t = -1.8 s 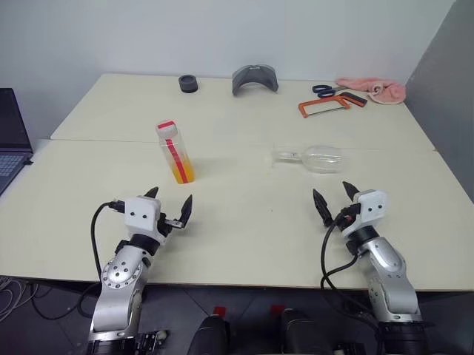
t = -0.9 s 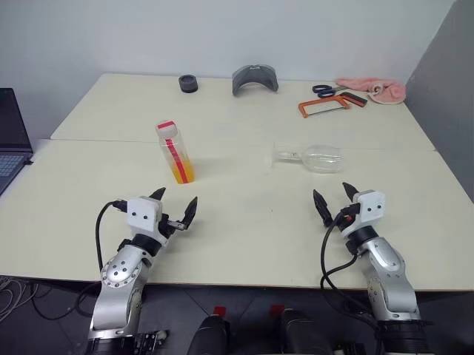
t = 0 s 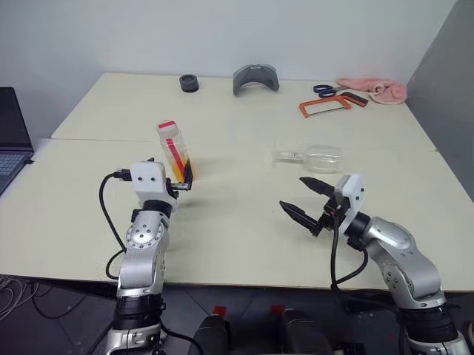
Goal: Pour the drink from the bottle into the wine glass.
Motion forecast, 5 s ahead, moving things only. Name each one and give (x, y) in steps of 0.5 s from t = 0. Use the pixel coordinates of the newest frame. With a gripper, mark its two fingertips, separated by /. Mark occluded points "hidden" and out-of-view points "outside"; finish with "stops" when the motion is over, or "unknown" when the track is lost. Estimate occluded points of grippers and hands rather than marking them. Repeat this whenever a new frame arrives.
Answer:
clear bottle of orange drink: (176, 155) (176, 155) (176, 155) (176, 155) (176, 155) (178, 154) (185, 157) (213, 168) (252, 189) (265, 196) (267, 196)
bottle cap with red stripe: (167, 128) (167, 128) (167, 128) (167, 128) (167, 128) (169, 127) (177, 131) (207, 141) (252, 163) (268, 172) (271, 173)
left gripper: (153, 158)/(188, 161) (156, 148)/(190, 151) (159, 139)/(192, 141) (160, 136)/(192, 138) (158, 133)/(190, 134) (162, 131)/(187, 132) (172, 134)/(193, 136) (207, 143)/(227, 149) (264, 167)/(274, 181) (284, 178)/(288, 196) (287, 179)/(291, 197)
right gripper: (279, 201)/(299, 178) (273, 205)/(289, 179) (268, 204)/(282, 177) (266, 203)/(280, 175) (265, 202)/(280, 175) (265, 202)/(280, 174) (266, 201)/(281, 173) (269, 200)/(287, 174) (270, 191)/(291, 164) (260, 182)/(283, 155) (258, 182)/(274, 157)

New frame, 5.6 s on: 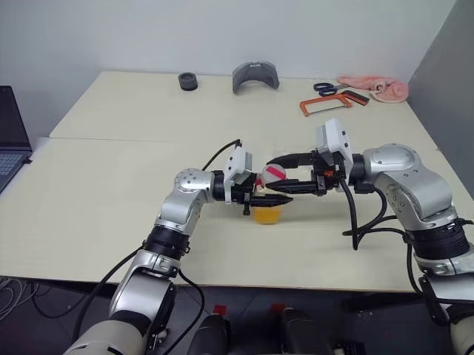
clear bottle of orange drink: (269, 197) (265, 193) (265, 191) (265, 192) (269, 190) (271, 188) (271, 187) (270, 189) (267, 189) stops
bottle cap with red stripe: (274, 175) (269, 169) (270, 167) (270, 170) (273, 167) (276, 165) (276, 166) (274, 166) (271, 166) (271, 164) (272, 162)
left gripper: (289, 181)/(293, 199) (285, 176)/(289, 192) (285, 174)/(289, 191) (285, 177)/(290, 193) (288, 174)/(292, 190) (290, 172)/(294, 188) (290, 172)/(294, 188) (290, 175)/(293, 192) (287, 174)/(291, 191) (286, 172)/(290, 189) (286, 171)/(289, 187)
right gripper: (265, 186)/(267, 163) (256, 179)/(278, 153) (254, 169)/(277, 150) (254, 175)/(265, 157) (254, 171)/(275, 152) (255, 169)/(282, 148) (258, 165)/(278, 152) (260, 173)/(266, 155) (256, 172)/(272, 144) (258, 168)/(280, 138) (268, 172)/(291, 142)

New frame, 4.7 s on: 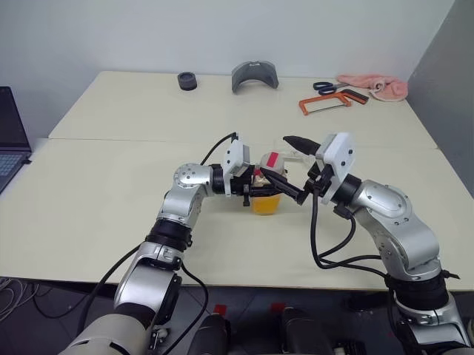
right gripper: (260, 168)/(283, 138) (273, 175)/(296, 146) (256, 170)/(279, 138) (256, 163)/(280, 134) (261, 164)/(284, 136) (267, 171)/(289, 142) (265, 179)/(285, 148) (260, 167)/(281, 138) (261, 160)/(284, 135) (261, 163)/(283, 137) (259, 168)/(279, 139)

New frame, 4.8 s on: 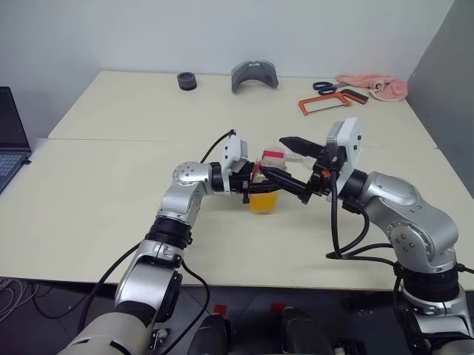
right gripper: (259, 168)/(279, 139) (259, 168)/(278, 139) (258, 162)/(273, 142) (258, 160)/(269, 143) (259, 162)/(271, 145) (264, 165)/(275, 148) (259, 170)/(276, 145) (262, 166)/(281, 139) (266, 163)/(286, 138) (268, 169)/(286, 145) (265, 160)/(276, 145)

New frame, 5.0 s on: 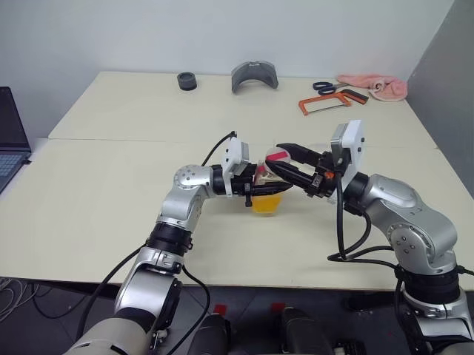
clear bottle of orange drink: (270, 185) (269, 187) (270, 183) (266, 180) (210, 142) (171, 150) (167, 149) (165, 149) (165, 149) (165, 149) (155, 152)
bottle cap with red stripe: (278, 158) (276, 152) (324, 158) (348, 203) (346, 203) (346, 203) (346, 203) (346, 203) (346, 203) (346, 203) hidden
left gripper: (289, 169)/(293, 185) (286, 171)/(292, 187) (284, 168)/(293, 183) (279, 163)/(288, 179) (208, 124)/(227, 130) (162, 129)/(183, 132) (153, 130)/(187, 134) (156, 141)/(190, 146) (160, 162)/(190, 168) (195, 190)/(216, 207) (213, 188)/(230, 212)
right gripper: (265, 160)/(276, 145) (263, 155)/(275, 138) (312, 157)/(327, 146) (342, 195)/(357, 192) (290, 190)/(313, 169) (224, 187)/(242, 162) (220, 180)/(241, 157) (224, 187)/(244, 164) (235, 196)/(253, 179) (264, 167)/(273, 170) (289, 151)/(293, 146)

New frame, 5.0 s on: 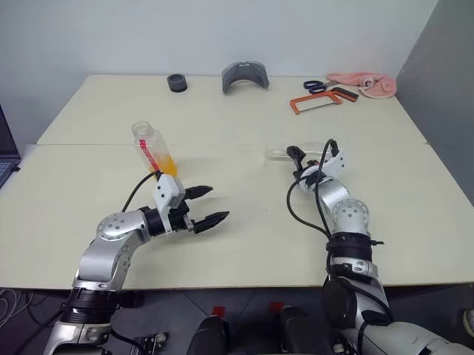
clear wine glass: (300, 155) (300, 155) (295, 143) (287, 129) (275, 136) (263, 143) (256, 147) (259, 147) (264, 148) stops
left gripper: (213, 188)/(230, 212) (213, 186)/(229, 211) (215, 187)/(231, 211) (217, 188)/(233, 212) (210, 182)/(227, 204) (202, 176)/(222, 197) (195, 168)/(217, 189) (188, 174)/(213, 192) (157, 168)/(188, 178) (145, 162)/(177, 167) (147, 155)/(175, 159)
right gripper: (289, 151)/(293, 146) (276, 138)/(282, 141) (272, 142)/(279, 141) (264, 146)/(270, 143) (253, 157)/(266, 150) (242, 167)/(262, 157) (233, 178)/(259, 164) (244, 198)/(264, 179) (243, 218)/(258, 189) (234, 223)/(248, 190) (229, 218)/(242, 184)

